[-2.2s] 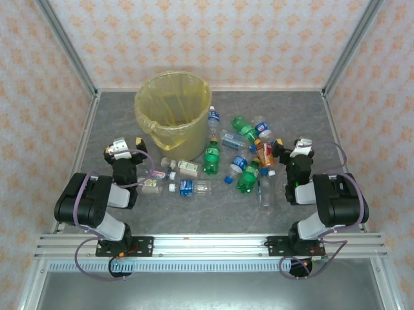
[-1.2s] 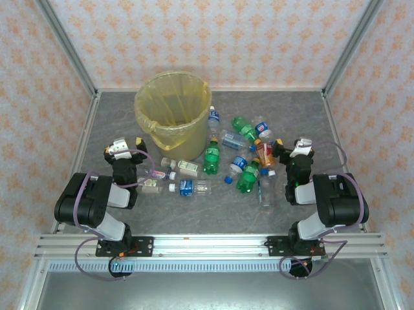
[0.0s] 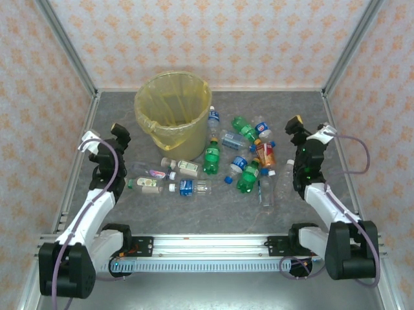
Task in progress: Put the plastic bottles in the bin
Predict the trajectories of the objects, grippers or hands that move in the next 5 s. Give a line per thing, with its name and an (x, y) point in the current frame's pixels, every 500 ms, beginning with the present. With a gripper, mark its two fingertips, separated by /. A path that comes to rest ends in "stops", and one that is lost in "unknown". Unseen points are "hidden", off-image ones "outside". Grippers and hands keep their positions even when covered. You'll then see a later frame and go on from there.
clear square bottle with green cap: (147, 185) (147, 185) (147, 185) (147, 185) (147, 185) (146, 184) (141, 182) (137, 134) (142, 97) (180, 99) (186, 103)
robot's left gripper: (98, 145)/(114, 127) (110, 163)/(124, 143) (117, 177)/(132, 158) (120, 186)/(127, 170) (123, 189)/(129, 173) (125, 193)/(131, 181) (121, 181)/(124, 173) (87, 128)/(90, 119) (109, 68)/(118, 61) (162, 68)/(173, 66) (174, 76)/(185, 75)
robot's right gripper: (299, 118)/(318, 131) (291, 97)/(307, 110) (282, 96)/(299, 109) (278, 97)/(295, 108) (279, 97)/(297, 107) (280, 99)/(297, 109) (279, 101)/(296, 111) (273, 99)/(290, 108) (267, 103)/(283, 109) stops

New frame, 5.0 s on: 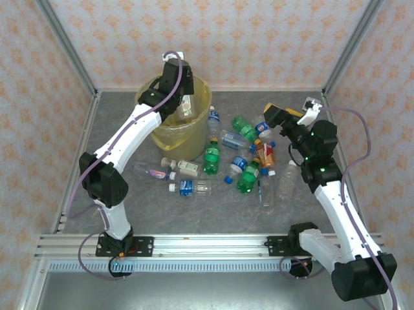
clear square bottle with green cap: (186, 103) (181, 121) hidden hidden hidden hidden hidden hidden hidden hidden hidden
clear bottle with pink label: (153, 172) (153, 172) (153, 172) (153, 172) (153, 172) (153, 172) (153, 172) (153, 172) (152, 173) (146, 168) (135, 157)
robot's left gripper: (174, 76)/(185, 76) (167, 78)/(192, 76) (117, 81)/(143, 69) (91, 128)/(108, 107) (111, 165)/(122, 143) (132, 175)/(138, 157) (137, 175)/(143, 158) (138, 177)/(144, 161) (138, 176)/(143, 165) (132, 171)/(135, 161) (117, 160)/(120, 149)
robot's right gripper: (269, 105)/(286, 110) (263, 106)/(280, 111) (239, 111)/(256, 113) (229, 111)/(246, 112) (232, 109)/(250, 113) (233, 110)/(252, 114) (234, 111)/(252, 114) (235, 111)/(254, 115) (238, 112)/(256, 115) (237, 115)/(256, 118) (234, 115)/(253, 119)

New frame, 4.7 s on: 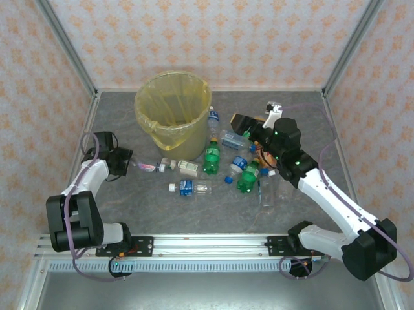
clear bottle with pink label: (142, 165) (131, 152) (122, 130) (113, 108) (116, 88) (171, 99) (183, 107) (183, 119) hidden hidden hidden
robot's left gripper: (126, 167)/(130, 156) (111, 153)/(114, 141) (98, 136)/(103, 124) (85, 112)/(93, 100) (80, 72)/(91, 60) (156, 72)/(171, 69) (172, 80)/(187, 80) (170, 86)/(192, 86) (154, 83)/(182, 79) (139, 95)/(165, 85) (111, 103)/(136, 88)
robot's right gripper: (235, 116)/(253, 119) (234, 114)/(252, 118) (234, 109)/(253, 112) (237, 108)/(256, 111) (237, 109)/(256, 111) (238, 109)/(257, 111) (241, 109)/(260, 112) (240, 110)/(259, 112) (237, 110)/(256, 114) (234, 109)/(253, 113) (220, 105)/(239, 109)

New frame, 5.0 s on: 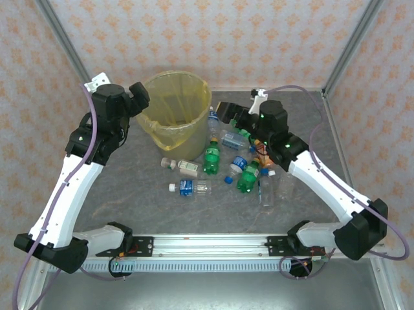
blue-label bottle with white cap: (191, 188) (191, 188) (191, 188) (191, 188) (191, 188) (191, 188) (191, 188) (188, 185) (178, 178) (169, 138) (176, 102)
robot's left gripper: (111, 103)/(136, 88) (117, 127)/(141, 115) (117, 143)/(136, 127) (125, 180)/(135, 162) (156, 195)/(162, 180) (168, 191)/(171, 178) (170, 191)/(174, 179) (173, 189)/(175, 182) (161, 182)/(162, 176) (138, 136)/(139, 129) (148, 84)/(153, 78)
robot's right gripper: (220, 105)/(239, 109) (216, 109)/(237, 115) (219, 114)/(242, 118) (220, 129)/(242, 125) (219, 132)/(240, 128) (220, 133)/(242, 129) (223, 133)/(244, 129) (223, 134)/(245, 130) (223, 133)/(245, 130) (225, 128)/(247, 125) (227, 128)/(250, 126)

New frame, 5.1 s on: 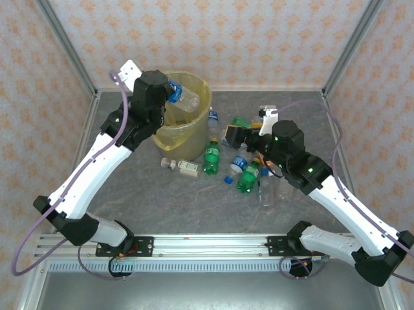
blue-label bottle with white cap: (179, 95) (182, 104) (178, 119) (175, 124) stops
clear square bottle with white cap: (184, 168) (184, 168) (184, 168) (184, 168) (184, 168) (184, 168) (184, 168) (184, 168) (184, 166) (182, 167) (170, 159)
robot's left gripper: (149, 80)/(155, 75) (160, 79)/(168, 76) (161, 84)/(181, 79) (123, 106)/(145, 89) (122, 152)/(131, 133) (146, 175)/(149, 160) (161, 172)/(163, 160) (167, 166)/(169, 155) (167, 169)/(170, 158) (166, 166)/(167, 159) (151, 159)/(152, 152)
robot's right gripper: (229, 127)/(251, 125) (232, 127)/(255, 127) (237, 123)/(260, 126) (233, 123)/(256, 126) stops

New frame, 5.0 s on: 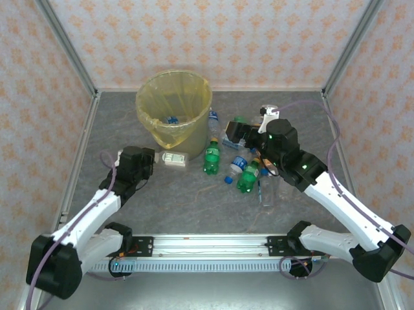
clear square bottle with white cap: (170, 159) (159, 140) (148, 122) (153, 101) (163, 102) (170, 107) (176, 114) (182, 120) (182, 120) hidden hidden
robot's left gripper: (151, 159)/(152, 152) (128, 155)/(129, 147) (115, 118)/(119, 110) (123, 90)/(129, 82) (136, 81)/(144, 75) (155, 89)/(165, 86) (151, 94)/(171, 89) (151, 93)/(177, 84) (170, 101)/(194, 93) (175, 102)/(198, 94) (175, 102)/(198, 95)
robot's right gripper: (231, 123)/(253, 126) (223, 125)/(244, 126) (222, 125)/(244, 126) (226, 123)/(248, 124) (228, 123)/(250, 125) (228, 123)/(250, 125) (229, 123)/(251, 126) (233, 127)/(255, 130) (249, 158)/(265, 163) (258, 186)/(271, 191) (258, 187)/(274, 194)

